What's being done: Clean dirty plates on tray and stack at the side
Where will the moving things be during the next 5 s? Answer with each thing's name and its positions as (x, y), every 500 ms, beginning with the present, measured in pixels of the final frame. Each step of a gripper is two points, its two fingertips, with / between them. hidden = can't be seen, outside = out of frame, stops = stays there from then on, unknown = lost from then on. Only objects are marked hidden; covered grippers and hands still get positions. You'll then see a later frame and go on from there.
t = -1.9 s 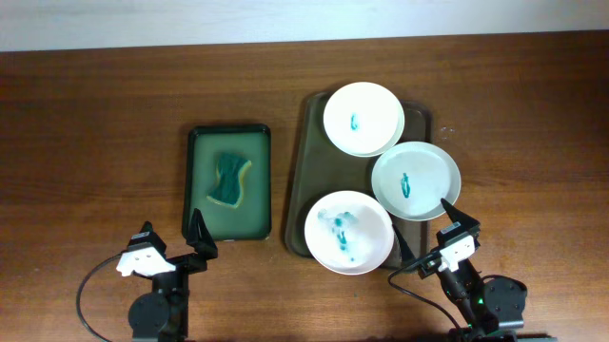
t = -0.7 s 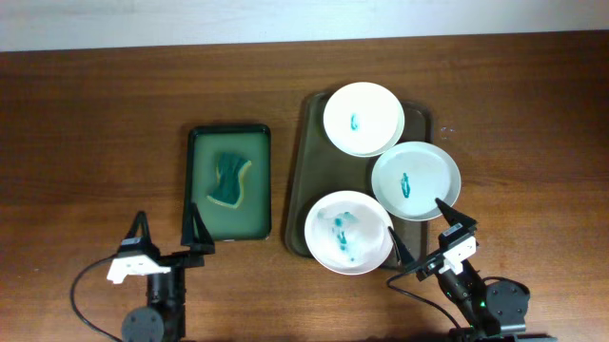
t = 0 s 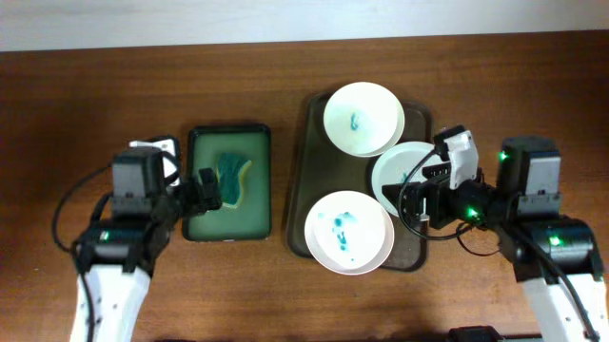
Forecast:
green and yellow sponge: (229, 181) (231, 181) (232, 171) (288, 170) (397, 178) (390, 178) (402, 183) (408, 184) (351, 150) (294, 133) (240, 183)
large dark tray: (359, 181) (359, 181) (359, 181) (359, 181) (359, 181) (359, 181) (359, 181) (356, 179) (343, 171) (333, 164) (333, 164)
pale grey plate: (416, 181) (416, 181) (416, 181) (416, 181) (413, 180) (403, 177) (400, 181) (395, 186) (365, 173) (342, 163) (342, 163)
pinkish white plate: (349, 232) (349, 232) (349, 232) (349, 232) (348, 232) (345, 235) (341, 239) (334, 242) (322, 240) (312, 238) (312, 238)
cream white plate: (364, 119) (364, 119) (364, 119) (364, 119) (362, 117) (357, 111) (356, 108) (352, 107) (332, 99) (317, 93) (317, 93)
robot's left gripper: (162, 188)/(212, 178) (233, 187)/(233, 187) (232, 188)/(234, 189) (297, 122)/(297, 122) (412, 177)/(412, 177) (381, 163)/(381, 163) (376, 162)/(376, 162) (416, 190)/(416, 190) (361, 163)/(361, 163) (281, 94)/(281, 94) (230, 188)/(230, 188)
robot's right gripper: (384, 189)/(421, 171) (391, 190)/(411, 181) (446, 192)/(468, 201) (451, 174)/(465, 178) (455, 184)/(455, 184) (443, 183)/(443, 184) (437, 189)/(438, 189) (438, 191)/(438, 191) (420, 194)/(424, 196) (387, 183)/(397, 184) (379, 169)/(390, 170)

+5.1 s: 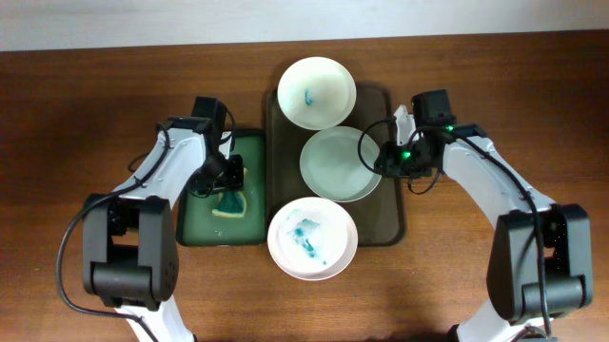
pale grey plate: (342, 163) (342, 163) (338, 179) (334, 199) (329, 215) (321, 214) (315, 213) (314, 214) (373, 202) (470, 180) (471, 180)
pinkish white plate: (312, 238) (312, 238) (311, 245) (310, 254) (309, 260) (309, 260) (309, 260) (309, 260) (309, 259) (309, 257) (318, 232)
robot's left gripper: (224, 189)/(239, 188) (196, 174)/(244, 168) stops
robot's right gripper: (376, 167)/(388, 167) (369, 165)/(383, 166) (379, 171)/(380, 171) (385, 177)/(386, 177) (366, 200)/(367, 200) (368, 196)/(368, 196) (341, 211)/(341, 211) (342, 210)/(342, 210) (394, 181)/(394, 181) (498, 193)/(515, 208) (334, 247)/(350, 235)

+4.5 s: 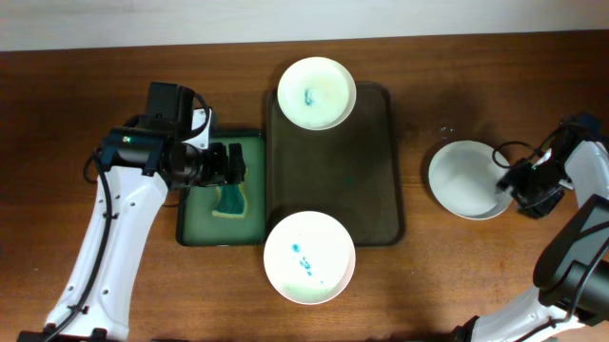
green and yellow sponge: (229, 193) (229, 193) (229, 193) (230, 192) (231, 189) (237, 192) (250, 169) (277, 168) (307, 173) (337, 178) (347, 178)
pinkish white plate: (309, 257) (318, 232) (327, 206) (336, 194) (336, 194) (336, 194) (336, 194) (337, 189) (338, 184) (339, 178) (338, 176)
robot's left gripper: (196, 174)/(244, 168) (196, 174)/(244, 168) (196, 174)/(244, 168) (228, 194)/(241, 193) (231, 185)/(231, 185) (232, 196)/(242, 196) (230, 177)/(230, 177) (346, 189)/(346, 189) (359, 185)/(359, 185) (316, 173)/(316, 173) (327, 178)/(327, 178)
robot's right gripper: (498, 193)/(515, 208) (334, 247)/(350, 235) (366, 183)/(367, 183) (377, 189)/(397, 189) (378, 194)/(398, 192) (377, 196)/(399, 193) (377, 196)/(399, 193) (377, 194)/(377, 194) (372, 196)/(372, 196) (375, 188)/(375, 188) (369, 186)/(369, 186)

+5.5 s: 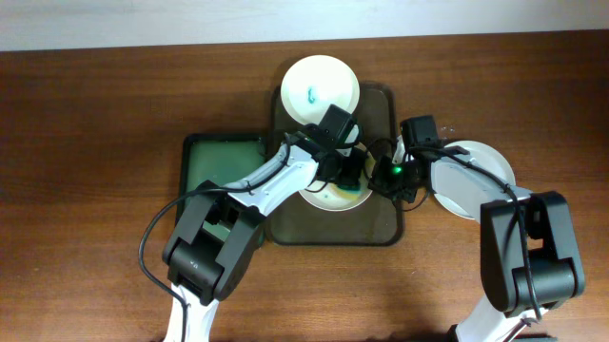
green and yellow sponge: (352, 178) (304, 186) (244, 193) (217, 204) stops
pinkish white plate: (336, 175) (337, 181) (339, 189) (346, 194) (349, 189) (345, 174) (344, 169) (376, 165) (451, 174) (471, 178) (472, 179)
cream white plate: (320, 91) (320, 91) (320, 91) (320, 91) (320, 91) (320, 91) (320, 91) (320, 91) (320, 91) (321, 91) (320, 145)
robot's left gripper: (354, 172)/(354, 172) (299, 182)/(299, 182) (263, 159)/(263, 159) (191, 180)/(237, 172) (188, 175)/(235, 168) stops
robot's right gripper: (370, 187)/(371, 187) (370, 187)/(370, 187) (371, 188)/(374, 188) (391, 173)/(391, 173) (384, 192)/(385, 192) (377, 165)/(377, 165) (372, 166)/(372, 166) (382, 160)/(383, 160) (502, 189)/(518, 207) (345, 108)/(367, 105) (378, 147)/(378, 147)

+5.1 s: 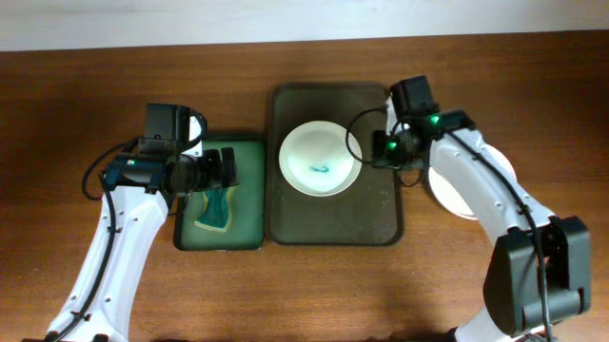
green and yellow sponge: (216, 206) (216, 206) (216, 206) (216, 206) (216, 206) (216, 206) (227, 201) (262, 194) (340, 193) (331, 188) (277, 191)
cream white plate: (320, 159) (324, 189) (325, 181) (330, 176) (329, 184) (330, 189) (331, 191) (332, 192) (334, 194) (338, 195) (332, 196)
robot's left gripper: (188, 175)/(235, 167) (188, 175)/(235, 167) (195, 180)/(241, 172) (194, 183)/(240, 176) (196, 182)/(242, 177) (207, 202)/(250, 197) (226, 196)/(226, 196) (291, 176)/(291, 176) (329, 193)/(329, 193) (361, 196)/(361, 196) (249, 164)/(249, 164)
robot's right gripper: (370, 157)/(385, 158) (367, 196)/(367, 197) (357, 183)/(360, 182) (362, 166)/(379, 161) (372, 196)/(372, 196) (371, 195)/(372, 195) (371, 194)/(371, 194) (370, 193)/(371, 193) (369, 197)/(370, 197) (378, 196)/(379, 196) (371, 197)/(371, 197)

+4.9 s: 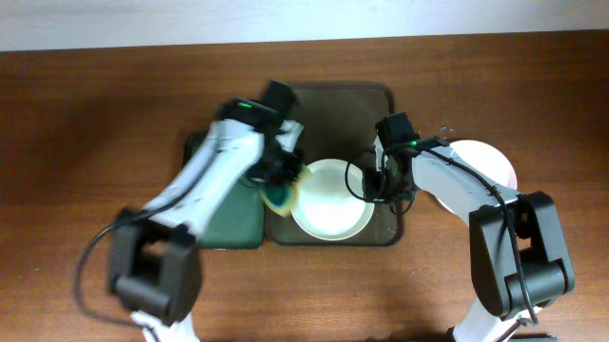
green and yellow sponge: (284, 190) (249, 195) (214, 200) stops
cream white plate: (331, 199) (338, 183) (344, 167) (365, 163) (445, 154) (470, 177) stops
robot's left gripper: (305, 192)/(305, 192) (200, 190)/(227, 186) (176, 171)/(226, 163) (176, 171)/(226, 163) (176, 171)/(226, 162) (176, 171)/(226, 163) (176, 171)/(226, 162) (176, 170)/(226, 162) (167, 202)/(217, 198) (172, 217)/(220, 216) (172, 217)/(220, 216)
robot's right gripper: (371, 197)/(371, 197) (384, 170)/(385, 170) (377, 166)/(378, 166) (380, 166)/(380, 166) (518, 172)/(518, 172) (410, 176)/(452, 172) (412, 217)/(459, 207) (407, 214)/(452, 203) stops

